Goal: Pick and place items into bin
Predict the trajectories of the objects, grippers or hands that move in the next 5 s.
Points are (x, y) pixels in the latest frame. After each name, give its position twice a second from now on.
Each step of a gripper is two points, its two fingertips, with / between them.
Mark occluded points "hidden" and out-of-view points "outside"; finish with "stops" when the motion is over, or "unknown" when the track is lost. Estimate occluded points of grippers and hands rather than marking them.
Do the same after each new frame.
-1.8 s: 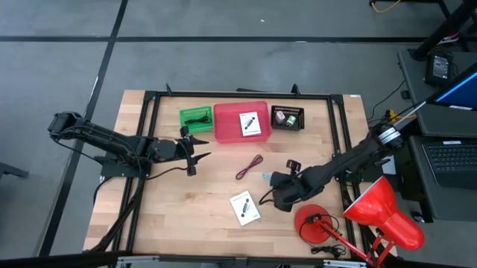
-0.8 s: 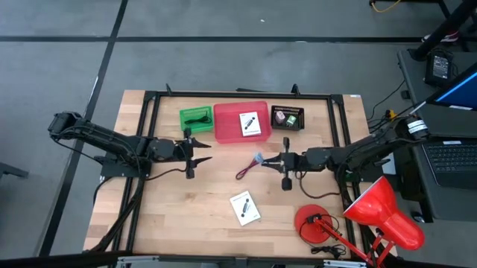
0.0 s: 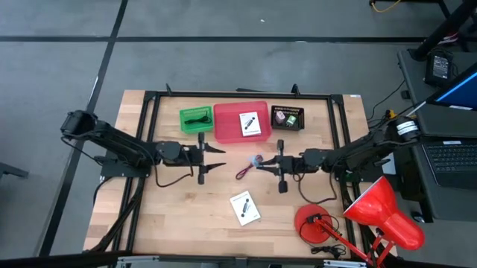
light blue coiled cable: (255, 162) (242, 163) (229, 163) (224, 163) (224, 163) (224, 162) (218, 161) (211, 158) (206, 152) (201, 133) hidden
robot's left gripper: (226, 153)/(226, 163) (227, 153)/(227, 163) (227, 159)/(226, 169) (227, 160)/(226, 170) (228, 157)/(228, 167) (230, 162)/(230, 165) (229, 162)/(229, 164) (216, 158)/(216, 160) (210, 150)/(211, 152) (204, 130)/(205, 131) (201, 121)/(202, 122)
robot's right gripper: (257, 166)/(257, 166) (237, 167)/(237, 167) (227, 166)/(227, 165) (226, 166)/(226, 165) (226, 166)/(226, 165) (227, 166)/(227, 166) (227, 166)/(227, 163) (234, 167)/(233, 160) (246, 156)/(246, 156) (251, 157)/(251, 157) (251, 157)/(251, 157)

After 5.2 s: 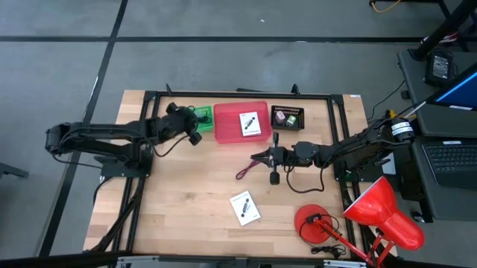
robot's left gripper: (198, 116)/(199, 118) (197, 112)/(198, 113) (197, 112)/(197, 113) (198, 117)/(199, 119) (198, 119)/(199, 121) (195, 114)/(197, 120) (198, 118)/(200, 123) (208, 138)/(208, 139) (208, 158)/(208, 158) (208, 158)/(208, 158) (222, 162)/(222, 162)

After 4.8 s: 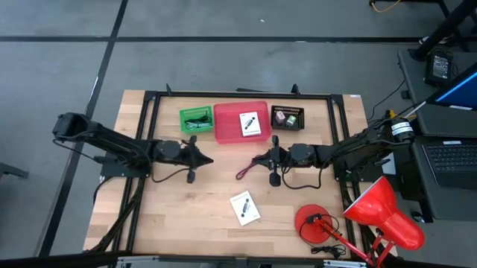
maroon coiled cable: (249, 167) (249, 167) (249, 167) (249, 167) (249, 166) (248, 167) (245, 169) (232, 160) (221, 153) (211, 144) (202, 135)
robot's left gripper: (214, 161)/(214, 161) (234, 163)/(234, 163) (242, 163)/(242, 166) (245, 161)/(246, 171) (244, 162)/(246, 171) (241, 166)/(243, 174) (239, 171)/(239, 172) (226, 160)/(226, 162) (215, 154)/(215, 155) (206, 149)/(206, 151) (201, 138)/(202, 139)
robot's right gripper: (252, 160)/(252, 160) (255, 154)/(255, 154) (261, 159)/(261, 158) stops

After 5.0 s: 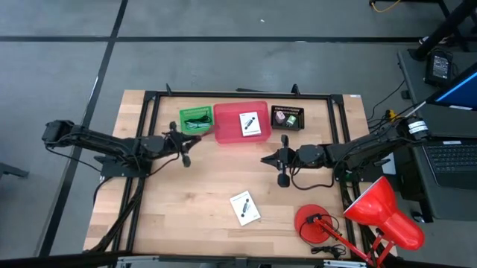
maroon coiled cable: (202, 135) (198, 126) (195, 120) stops
robot's left gripper: (201, 138)/(202, 139) (194, 130)/(195, 131) (192, 124)/(193, 125) (191, 122)/(192, 123) (190, 120)/(191, 121) (191, 122)/(192, 123) (190, 120)/(192, 121) (190, 119)/(193, 122) (199, 123)/(201, 126) (202, 132)/(202, 135) (204, 155)/(204, 155)

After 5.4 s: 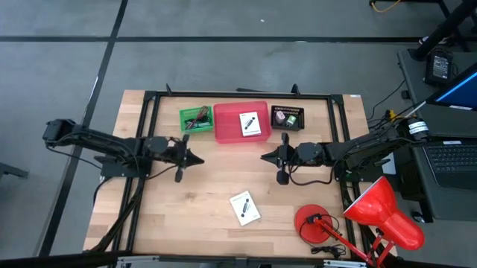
robot's left gripper: (205, 162)/(205, 162) (204, 166)/(204, 166) (207, 172)/(207, 172) (210, 181)/(210, 181) (212, 185)/(211, 185) (211, 185)/(211, 185) (211, 185)/(211, 185) (211, 185)/(211, 186) (212, 181)/(210, 190) (212, 180)/(210, 191) (216, 185)/(215, 194)
robot's right gripper: (261, 158)/(261, 157) (261, 163)/(261, 163) (257, 181)/(257, 181) (258, 203)/(259, 203) (257, 217)/(257, 217) (259, 217)/(259, 217) stops

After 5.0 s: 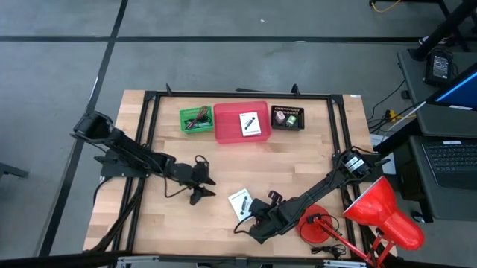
flat white product box: (243, 205) (243, 205) (243, 205) (243, 204) (241, 204) (241, 205) (241, 205) (240, 199) (234, 185) (226, 166) (224, 162)
robot's left gripper: (216, 185)/(215, 194) (224, 191)/(226, 199) (229, 193)/(231, 202) (230, 195)/(232, 203) (230, 195)/(232, 203) (230, 199)/(231, 207) (233, 201)/(233, 206) (233, 198)/(233, 200) (224, 177)/(224, 179) (215, 162)/(215, 164) (215, 161)/(215, 163)
robot's right gripper: (258, 213)/(258, 213) (258, 213)/(258, 213) (258, 212)/(258, 212) (258, 212)/(258, 212) (257, 210)/(257, 210) (256, 209)/(256, 209) (256, 209)/(256, 209) (255, 207)/(255, 207) (248, 196)/(248, 196) (247, 192)/(247, 192) (234, 205)/(234, 205)

